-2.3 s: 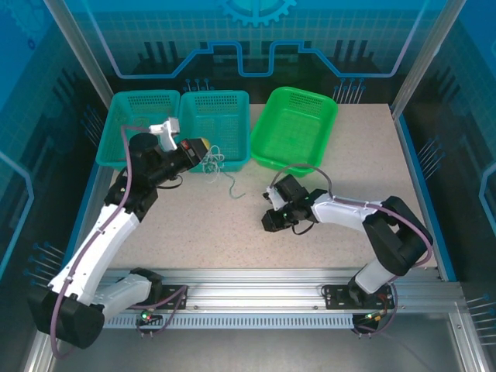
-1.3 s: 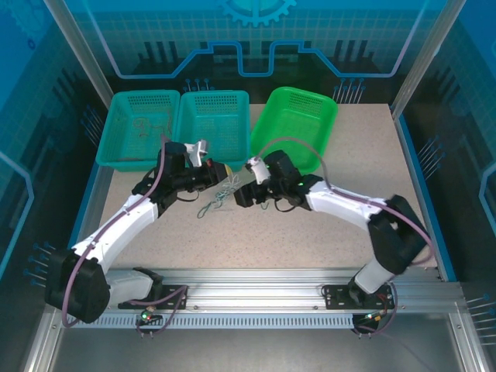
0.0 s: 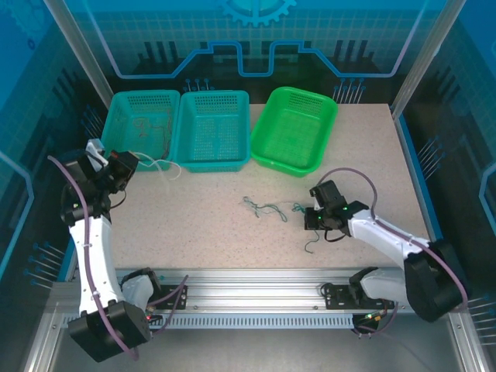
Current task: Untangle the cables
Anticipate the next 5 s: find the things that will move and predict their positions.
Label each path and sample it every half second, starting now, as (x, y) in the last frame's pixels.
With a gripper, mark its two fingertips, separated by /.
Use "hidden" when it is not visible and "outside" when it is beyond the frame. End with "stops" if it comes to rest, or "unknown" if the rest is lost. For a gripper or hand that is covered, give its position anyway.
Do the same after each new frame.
white cable: (161, 166) (180, 153) (186, 105) (212, 117) (224, 146) stops
white cable: (275, 206) (271, 205) (271, 205) (271, 205) (272, 202) (274, 193) (271, 186) (263, 177) (233, 164) (218, 160) (231, 167)
white cable: (260, 207) (260, 208) (260, 208) (261, 207) (261, 207) (260, 207) (257, 204) (249, 197) (227, 180) (210, 180) (225, 189)
green cable: (265, 208) (263, 212) (264, 210) (265, 209) (264, 209) (260, 209) (259, 206) (254, 199) (231, 182) (212, 183) (223, 190)
knotted green cable: (307, 222) (296, 219) (296, 218) (296, 217) (293, 214) (284, 207) (298, 207) (311, 207) (318, 213) (304, 221) (286, 225)
robot's left gripper: (136, 156)/(136, 156) (160, 138)/(160, 138) (170, 68)/(170, 68) (197, 100)/(199, 98) (200, 106)/(213, 102) (248, 195)/(255, 210) (268, 194)/(268, 194) (239, 166)/(239, 166) (209, 149)/(210, 149) (209, 153)/(209, 153) (225, 159)/(225, 159)
robot's right gripper: (308, 219)/(309, 219) (296, 215)/(296, 215) (295, 213)/(296, 213) (297, 213)/(298, 213) (292, 206)/(293, 206) (280, 201)/(280, 201) (280, 203)/(281, 202) (315, 209)/(316, 209) (329, 216)/(331, 217) (300, 213)/(313, 215) (262, 203)/(274, 198)

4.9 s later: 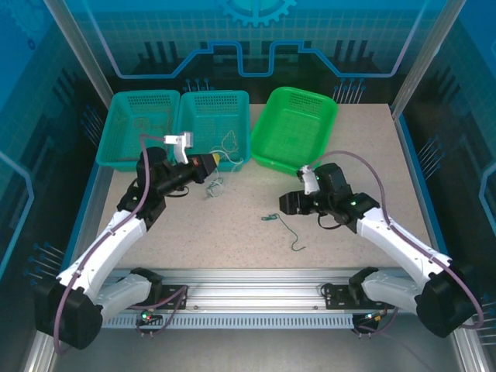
white cable: (225, 165) (242, 170) (228, 166) (198, 156) (169, 146) (158, 133) (194, 126) (220, 143) stops
white cable: (215, 186) (244, 195) (224, 187) (249, 194) (273, 201) (289, 206) (287, 207) (281, 204) (272, 192) (267, 179) (267, 176)
green cable: (215, 187) (238, 196) (223, 188) (246, 192) (268, 196) (283, 199) (280, 201) (272, 197) (266, 188) (265, 181) (266, 184)
knotted green cable: (284, 228) (290, 220) stops
robot's left gripper: (218, 156)/(218, 156) (226, 159)/(226, 159) (225, 158)/(226, 158) (213, 149)/(213, 149) (148, 116)/(148, 116) (146, 117)/(147, 117) (174, 93)/(174, 93) (191, 100)/(202, 93) (219, 140)/(229, 142) (245, 177)/(251, 179) (263, 176)/(265, 176)
robot's right gripper: (280, 202)/(294, 200) (247, 213)/(259, 208) (222, 216)/(237, 204) (225, 199)/(225, 199) (262, 205)/(262, 205) (293, 214)/(293, 214) (289, 219)/(290, 219) (284, 216)/(285, 216) (277, 207)/(277, 207) (268, 194)/(269, 194) (266, 190)/(266, 190)

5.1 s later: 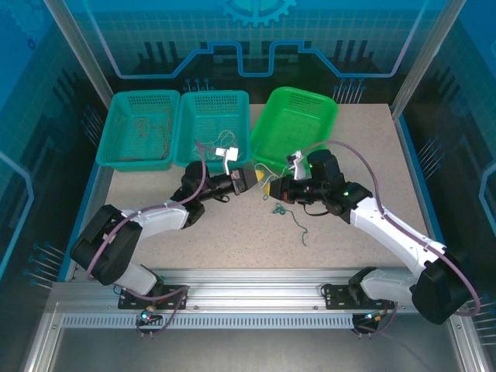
white cable: (267, 175) (250, 174) (215, 169) (215, 152) (214, 138) (213, 143) (212, 148) stops
green cable: (267, 184) (266, 187) (286, 203) (286, 206) (287, 193) (288, 167) (289, 140) stops
robot's left gripper: (263, 173)/(263, 173) (235, 170)/(235, 170) (203, 157)/(203, 157) (201, 149)/(201, 149) (198, 105)/(198, 105) (191, 107)/(203, 103) (210, 128)/(221, 130) (245, 187)/(255, 198) (242, 192)/(252, 205) (246, 193)/(256, 209) (246, 194)/(258, 219)
robot's right gripper: (267, 190)/(267, 190) (272, 196)/(272, 196) (297, 218)/(298, 218) (297, 223)/(297, 223) (297, 220)/(297, 220) (298, 217)/(299, 217) (299, 181)/(300, 181) (299, 142)/(299, 142) (290, 139)/(299, 142) (302, 166)/(314, 168) (288, 210)/(300, 208)

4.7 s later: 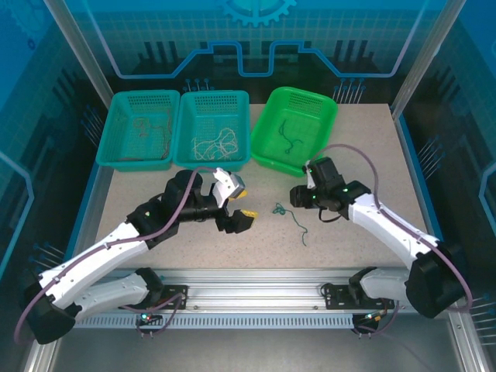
knotted green cable: (291, 219) (286, 213) (283, 210) (286, 199) (297, 155) (295, 135) (284, 142) stops
robot's left gripper: (247, 194)/(257, 214) (245, 195)/(257, 221) (244, 195)/(256, 222) (246, 202)/(256, 230) (242, 196)/(258, 218) (224, 189)/(247, 205) (210, 184)/(236, 198) (175, 185)/(205, 190) (159, 193)/(190, 194) (152, 192)/(181, 190) (158, 174)/(184, 173)
robot's right gripper: (294, 196)/(307, 196) (281, 209)/(292, 207) (278, 209)/(280, 208) (279, 198)/(279, 198) (298, 149)/(298, 149) (288, 113)/(296, 115) (304, 131)/(316, 131) (329, 178)/(351, 179) (329, 175)/(355, 176) (323, 174)/(350, 171) (322, 174)/(348, 171)

